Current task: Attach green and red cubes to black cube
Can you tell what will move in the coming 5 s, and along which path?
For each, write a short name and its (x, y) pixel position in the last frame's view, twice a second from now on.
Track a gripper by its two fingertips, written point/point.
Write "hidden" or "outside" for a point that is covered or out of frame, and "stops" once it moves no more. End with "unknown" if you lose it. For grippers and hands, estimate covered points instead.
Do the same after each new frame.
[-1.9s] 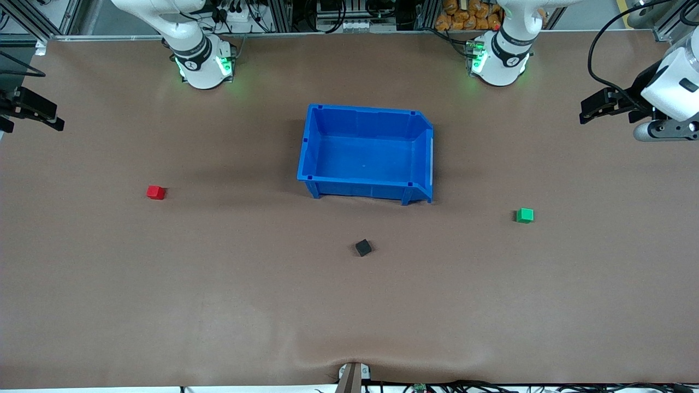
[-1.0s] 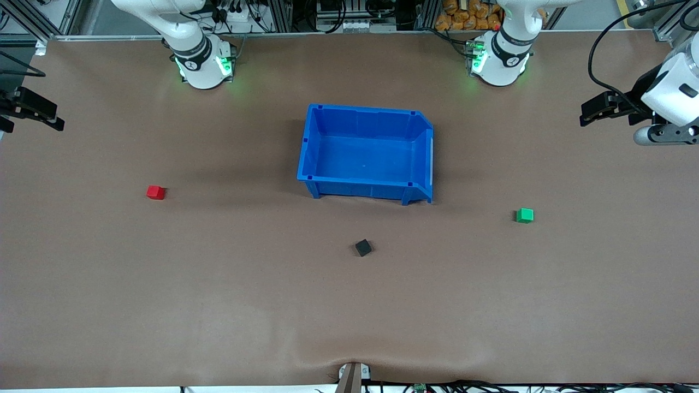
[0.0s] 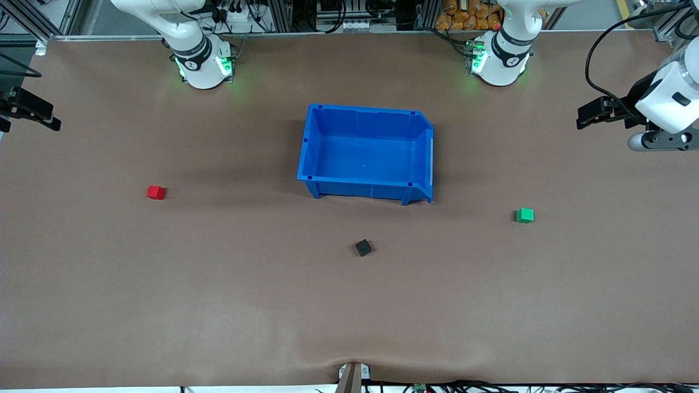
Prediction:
left gripper: (60, 129)/(61, 122) (60, 129)/(61, 122) (60, 129)/(61, 122) (60, 129)/(61, 123) (59, 130)/(60, 123) (59, 130)/(60, 123) (59, 131)/(60, 123) (62, 131)/(63, 124) (67, 135)/(68, 127) (77, 142)/(78, 134) (78, 146)/(79, 138)
right gripper: (577, 121)/(578, 129) (574, 123)/(575, 130) (572, 122)/(573, 130) (567, 140)/(568, 149) (562, 159)/(563, 167) (546, 180)/(547, 188) (523, 204)/(524, 211) (517, 214)/(519, 222) (513, 217)/(514, 225) (514, 214)/(515, 223) (518, 212)/(519, 222)

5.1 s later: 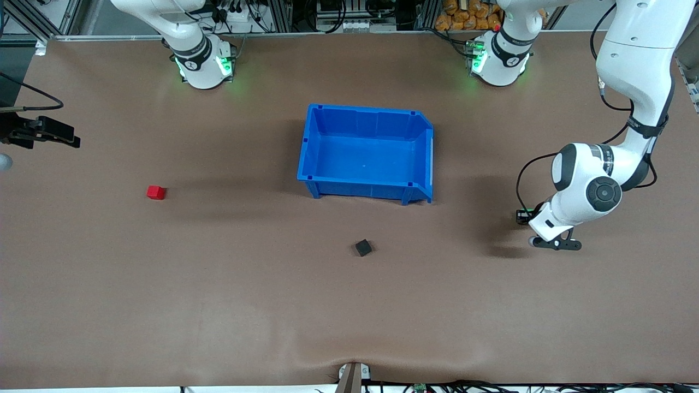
green cube: (525, 215) (528, 219) (530, 228) (521, 233) (486, 240) (456, 245) (428, 250) (413, 253) (399, 255) (389, 251) (379, 248)
left gripper: (79, 146)/(80, 139) (79, 150)/(80, 142) (83, 151)/(84, 144) (83, 156)/(84, 149) (86, 160)/(87, 152) (88, 164)/(89, 156) (91, 168)/(91, 160) (95, 173)/(95, 167) (94, 181)/(95, 174) (97, 185)/(98, 178) (104, 189)/(104, 182)
right gripper: (519, 212)/(520, 222) (522, 217)/(523, 226) (528, 227)/(527, 236) (524, 231)/(520, 242) (490, 236)/(486, 247) (461, 240)/(456, 252) (433, 244)/(429, 257) (419, 247)/(415, 260) (403, 248)/(401, 263) (392, 244)/(391, 258) (382, 241)/(382, 255)

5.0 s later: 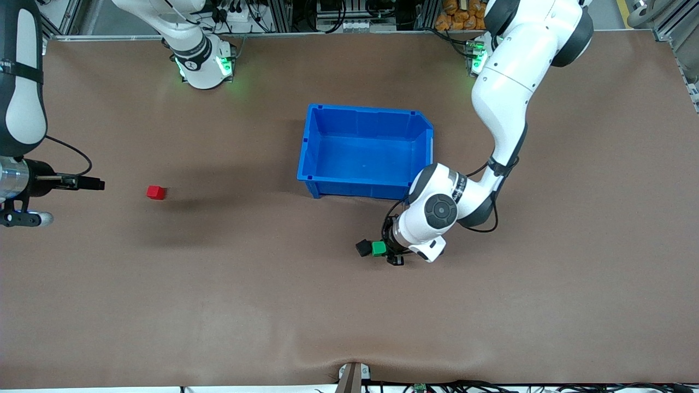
left gripper: (104, 189)/(104, 182) (110, 190)/(110, 182) (115, 191)/(115, 184) (120, 193)/(120, 187) (125, 196)/(125, 190) (129, 199)/(129, 193) (132, 202)/(132, 194) (136, 203)/(136, 195) (140, 203)/(139, 196) (144, 203)/(143, 197) (148, 204)/(147, 198)
right gripper: (382, 241)/(382, 255) (379, 240)/(380, 255) (376, 238)/(377, 253) (378, 238)/(379, 252) (382, 239)/(382, 253) (403, 248)/(403, 262) (437, 246)/(442, 256) (513, 234)/(519, 244) (566, 204)/(570, 213) (582, 167)/(585, 177) (577, 133)/(580, 141)

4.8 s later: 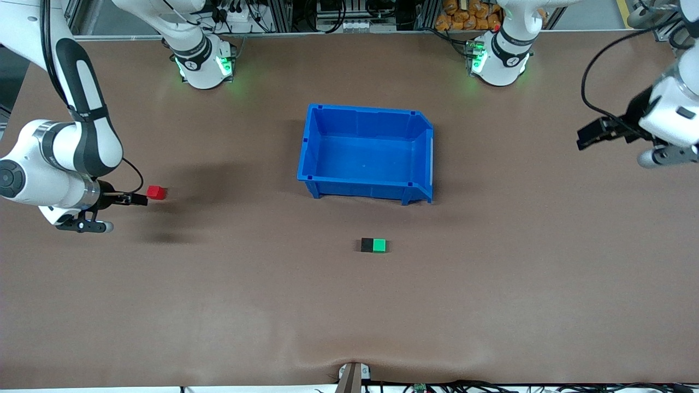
left gripper: (147, 204)/(146, 198) (150, 204)/(149, 198) (153, 204)/(152, 198) (156, 204)/(155, 197) (158, 204)/(157, 197) stops
right gripper: (578, 141)/(580, 150) (577, 119)/(579, 127) (581, 111)/(582, 119) (587, 108)/(589, 116) (594, 105)/(596, 114) (580, 111)/(582, 120) (565, 118)/(567, 127) (563, 118)/(565, 127) (563, 118)/(566, 126) (563, 127)/(565, 134) (563, 127)/(565, 135)

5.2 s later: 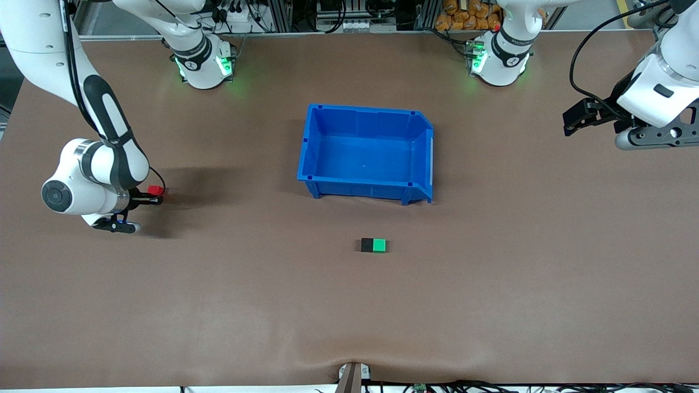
red cube: (156, 192) (158, 191) (158, 191) (162, 190) (166, 192) (173, 195) (182, 198) (190, 201) (197, 205) (205, 210) (217, 215)
left gripper: (162, 203)/(159, 194) (164, 202)/(162, 193) (162, 204)/(162, 193) (163, 203)/(162, 192) (166, 202)/(163, 191) (173, 204)/(168, 192) (182, 207)/(176, 195) (189, 210)/(184, 198) (195, 214)/(191, 200) (203, 218)/(200, 204) (215, 224)/(213, 209)

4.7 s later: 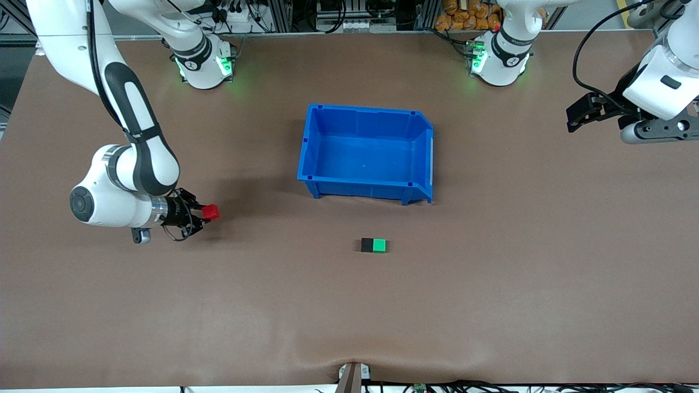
red cube: (210, 212) (223, 218) (237, 224) (249, 231) (259, 235) (270, 237) (282, 240) (292, 243) (304, 245) (316, 248) (327, 249)
left gripper: (208, 221)/(205, 206) (221, 226)/(220, 212) (234, 232)/(234, 218) (246, 238)/(246, 224) (256, 242)/(257, 227) (267, 245)/(268, 229) (279, 248)/(280, 232) (289, 250)/(291, 235) (300, 253)/(303, 238) (313, 256)/(315, 240) (324, 257)/(326, 242)

